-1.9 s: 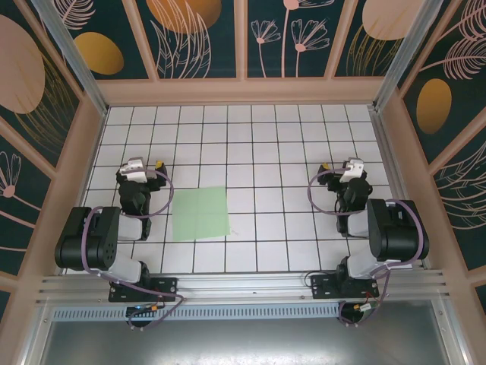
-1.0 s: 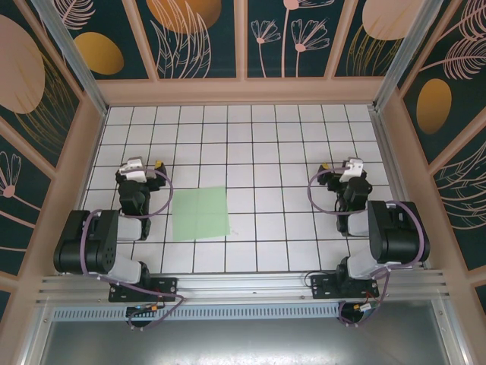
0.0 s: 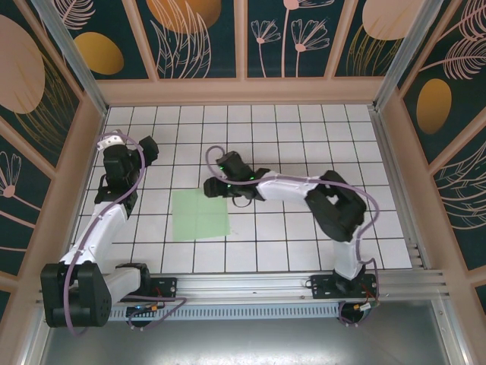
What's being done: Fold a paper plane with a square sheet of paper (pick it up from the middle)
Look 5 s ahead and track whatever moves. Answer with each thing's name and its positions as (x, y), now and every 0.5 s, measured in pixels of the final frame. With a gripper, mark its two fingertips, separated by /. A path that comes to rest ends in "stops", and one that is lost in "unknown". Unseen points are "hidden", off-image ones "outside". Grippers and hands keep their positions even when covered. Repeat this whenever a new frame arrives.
light green square paper: (200, 214) (202, 213) (223, 202) (243, 190) (254, 192) (262, 197) (267, 200) (267, 200) (265, 199) (253, 192) (241, 186)
robot's left gripper: (122, 153)/(146, 140) (123, 155)/(147, 142) (126, 156)/(149, 143) (139, 162)/(159, 148) (145, 165)/(164, 151) (151, 166)/(168, 151) (154, 169)/(171, 155) (156, 170)/(172, 156) (158, 172)/(174, 157) (168, 177)/(180, 164) (193, 180)/(200, 169)
robot's right gripper: (209, 189)/(224, 187) (204, 199)/(218, 197) (251, 168)/(264, 167) (219, 182)/(232, 181) (230, 195)/(243, 194) (246, 198)/(266, 199) (256, 199)/(280, 198) (255, 199)/(277, 197) (260, 198)/(277, 197) (251, 190)/(257, 191) (242, 179)/(248, 182)

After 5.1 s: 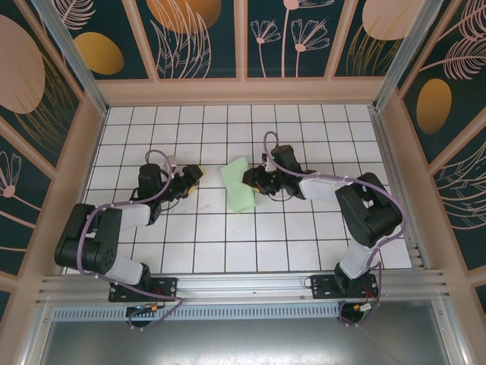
light green square paper: (238, 185) (244, 186) (244, 186) (248, 188) (250, 190) (250, 192) stops
robot's left gripper: (197, 181)/(204, 171) (221, 191)/(225, 183) (234, 187)/(236, 185) (239, 181)/(240, 181) (242, 187)/(242, 187) (239, 191)/(241, 188) (224, 182)/(233, 174) (209, 178)/(227, 168) (204, 177)/(224, 169) (213, 178)/(231, 170) (228, 179)/(239, 174)
robot's right gripper: (242, 181)/(248, 185) (249, 182)/(255, 188) (248, 181)/(253, 188) (254, 179)/(268, 190) (254, 184)/(265, 190) (257, 191)/(265, 194) stops

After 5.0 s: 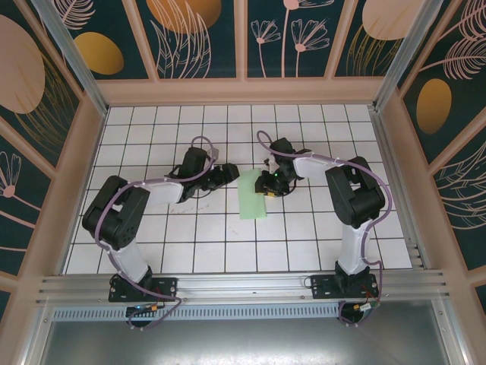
robot's left gripper: (228, 179)/(239, 173) (239, 184)/(245, 181) (243, 186)/(246, 185) (242, 190)/(242, 190) stops
robot's right gripper: (259, 194)/(267, 196) (259, 194)/(267, 196) (259, 194)/(267, 196) (258, 194)/(266, 196) (263, 182)/(274, 185) (249, 184)/(250, 185) (252, 190)/(252, 190) (271, 190)/(271, 190) (252, 185)/(252, 186) (266, 178)/(266, 178) (254, 176)/(255, 176)

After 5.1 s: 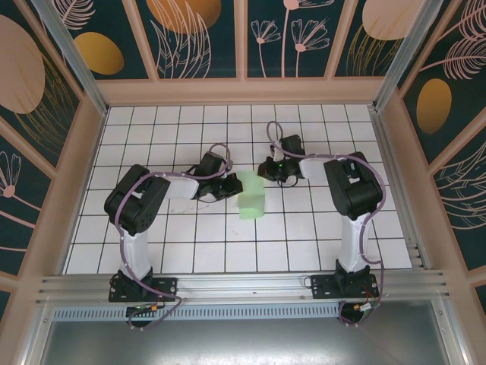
robot's left gripper: (241, 192)/(241, 192) (241, 192)/(241, 192) (241, 192)/(241, 192) (241, 192)/(241, 192) (241, 192)/(241, 192) (241, 192)/(241, 192) (242, 188)/(244, 187) (256, 173)/(257, 172) (261, 183)/(262, 182) stops
robot's right gripper: (259, 174)/(259, 174) (261, 172)/(261, 173) (255, 195)/(256, 196) (268, 202)/(268, 203) (253, 199)/(253, 199) (265, 220)/(266, 220) (266, 194)/(266, 194) (262, 193)/(262, 193) (261, 194)/(261, 194) (258, 200)/(258, 200) (259, 219)/(260, 219)

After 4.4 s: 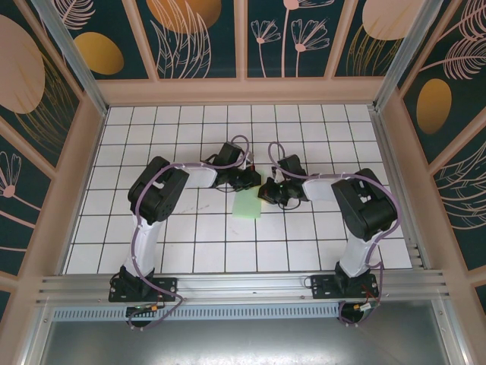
robot's left gripper: (260, 184)/(261, 184) (260, 184)/(260, 184) (255, 180)/(257, 179) (245, 199)/(245, 199) (244, 200)/(244, 200) (243, 198)/(246, 196) (224, 190)/(237, 184) (221, 207)/(236, 199) (228, 208)/(241, 200) (231, 210)/(243, 202) (236, 210)/(245, 204)
robot's right gripper: (258, 197)/(259, 197) (258, 218)/(258, 218) (271, 188)/(271, 189) (256, 181)/(256, 181) (257, 179)/(258, 179) (268, 162)/(268, 162) (254, 176)/(255, 177) (255, 182)/(257, 183) stops

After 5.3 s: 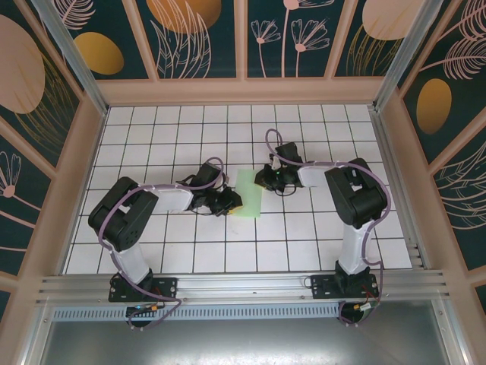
robot's left gripper: (239, 208)/(242, 206) (234, 203)/(234, 203) (233, 203)/(237, 200) (240, 198)/(245, 194) (242, 200)/(246, 197) (243, 198)/(243, 198) (243, 198)/(243, 198) (243, 198)/(243, 198) (243, 198)/(244, 197) (247, 197)/(248, 196) (248, 195)/(249, 195)
robot's right gripper: (255, 182)/(257, 183) (249, 178)/(251, 179) (250, 192)/(250, 192) (250, 192)/(251, 193) (253, 186)/(256, 187) (249, 194)/(254, 197) (247, 196)/(252, 198) (247, 197)/(250, 199) (251, 198)/(251, 198) (255, 195)/(256, 196) (255, 192)/(256, 192)

